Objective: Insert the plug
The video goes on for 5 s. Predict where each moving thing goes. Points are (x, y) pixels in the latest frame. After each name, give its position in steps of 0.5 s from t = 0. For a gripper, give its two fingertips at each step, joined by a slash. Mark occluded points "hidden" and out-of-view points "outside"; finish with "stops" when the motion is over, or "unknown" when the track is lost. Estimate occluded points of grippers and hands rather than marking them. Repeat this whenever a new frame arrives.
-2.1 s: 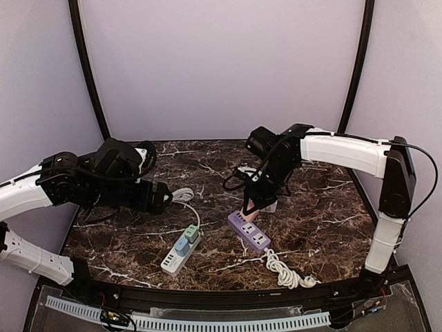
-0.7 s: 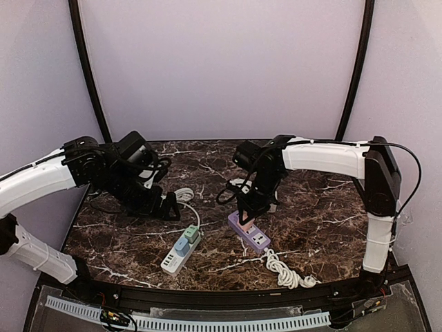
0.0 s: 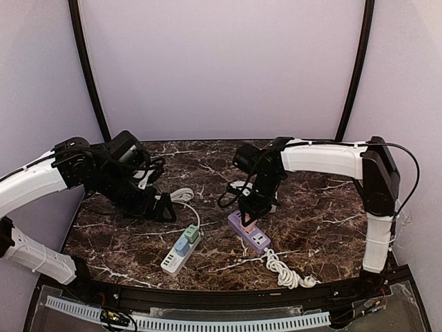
robot's left gripper: (147, 217)/(175, 220) (148, 217)/(175, 219) (148, 217)/(175, 219) (148, 217)/(175, 219) (148, 217)/(175, 219) (149, 218)/(176, 220) (152, 215)/(179, 218) (156, 211)/(183, 215) (164, 202)/(192, 208) (182, 193)/(211, 196) (184, 193)/(213, 195)
robot's right gripper: (245, 225)/(250, 222) (245, 226)/(251, 223) (246, 226)/(251, 223) (249, 224)/(254, 221) (248, 225)/(254, 222) (247, 226)/(254, 223) (247, 226)/(254, 223) (245, 227)/(256, 222) (229, 208)/(254, 197) (259, 189)/(287, 185) (256, 190)/(283, 192)

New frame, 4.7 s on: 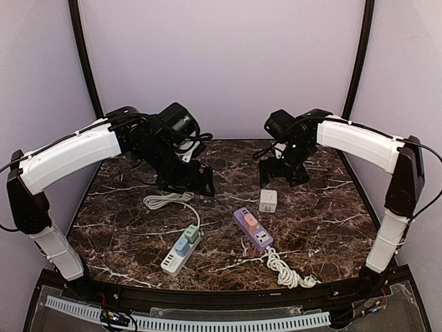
robot's left gripper: (184, 192)/(213, 195) (183, 194)/(212, 196) (180, 176)/(209, 181) (220, 178)/(247, 180) (249, 196)/(277, 198) (254, 195)/(280, 199) (257, 200)/(276, 203) (254, 202)/(270, 211) (250, 207)/(268, 218) (250, 206)/(266, 219) (249, 200)/(265, 216)
robot's right gripper: (261, 186)/(289, 186) (255, 187)/(282, 190) (255, 191)/(280, 194) (285, 167)/(312, 175) (310, 161)/(337, 171) (317, 173)/(344, 182) (323, 179)/(351, 188) (324, 180)/(352, 189) (326, 179)/(353, 189) (328, 180)/(355, 189) (329, 182)/(355, 191)

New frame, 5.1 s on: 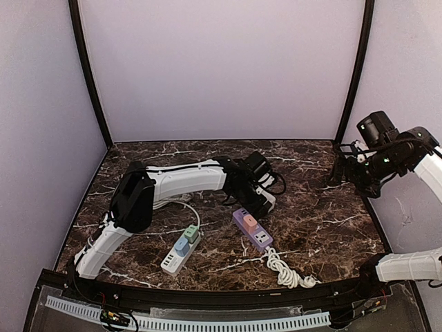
white cube adapter: (266, 201) (266, 201) (270, 183) (273, 166) (265, 164) (262, 154) (270, 159) (277, 161) (283, 167) stops
robot's left gripper: (249, 200)/(265, 215) (253, 200)/(266, 212) (256, 199)/(266, 209) (262, 166)/(273, 175) (256, 163)/(265, 175) (252, 150)/(259, 165) (260, 159)/(267, 176) (268, 159)/(274, 176) (274, 163)/(279, 180) stops
robot's right gripper: (328, 182)/(355, 192) (327, 183)/(354, 194) (326, 183)/(352, 194) (312, 164)/(337, 177) (298, 141)/(318, 158) (290, 142)/(303, 165) (289, 142)/(299, 169) (287, 142)/(298, 170) (282, 148)/(293, 174) (280, 154)/(290, 175) (279, 158)/(289, 176)

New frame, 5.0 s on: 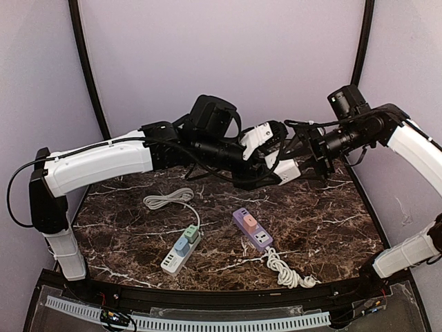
white cube adapter: (283, 167) (283, 169) (284, 173) (284, 177) (288, 179) (292, 180) (291, 185) (277, 206) (271, 215) (270, 222) (269, 224)
robot's left gripper: (274, 163)/(279, 181) (274, 164)/(279, 182) (258, 164)/(270, 195) (215, 161)/(239, 183) (173, 166)/(202, 175) (155, 191)/(184, 193) (160, 194)/(186, 192) (171, 196)/(197, 195) (173, 197)/(198, 197) stops
robot's right gripper: (279, 158)/(289, 176) (280, 161)/(289, 177) (281, 168)/(292, 182) (281, 176)/(293, 185) (282, 176)/(296, 184) (286, 177)/(301, 185) (285, 185)/(300, 190) (271, 207)/(285, 207) (266, 216)/(280, 215) (265, 224)/(279, 222) (263, 225)/(277, 223)

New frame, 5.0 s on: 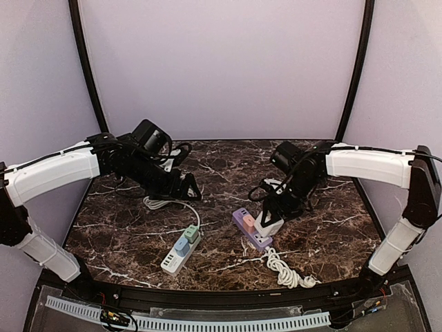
white cube adapter: (269, 223) (268, 227) (268, 227) (267, 228) (265, 229) (264, 230) stops
robot's right gripper: (263, 225)/(277, 223) (263, 229)/(277, 226) (262, 229)/(277, 226) (261, 231)/(275, 228) (260, 232)/(274, 229) (258, 234)/(274, 229) (256, 235)/(273, 229) stops

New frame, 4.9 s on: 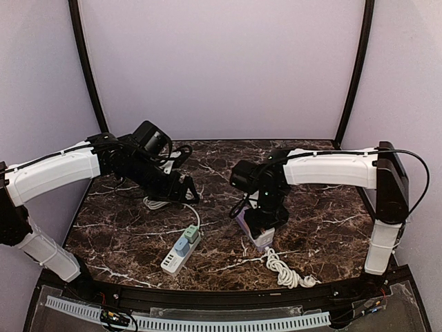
robot's left gripper: (175, 199)/(198, 201) (176, 199)/(200, 200) (180, 193)/(204, 194) (181, 193)/(205, 194) (180, 194)/(204, 196) (180, 194)/(203, 196) (177, 183)/(202, 186) (149, 156)/(176, 160) (108, 152)/(135, 155) (96, 160)/(124, 160) (90, 168)/(116, 168)
robot's right gripper: (255, 237)/(272, 230) (256, 239)/(272, 232) (257, 242)/(273, 234) (257, 242)/(273, 234) (255, 238)/(272, 231) (242, 213)/(273, 203) (237, 180)/(270, 175) (256, 148)/(288, 149) (304, 142)/(333, 150) (333, 141)/(355, 158) (333, 153)/(354, 170)

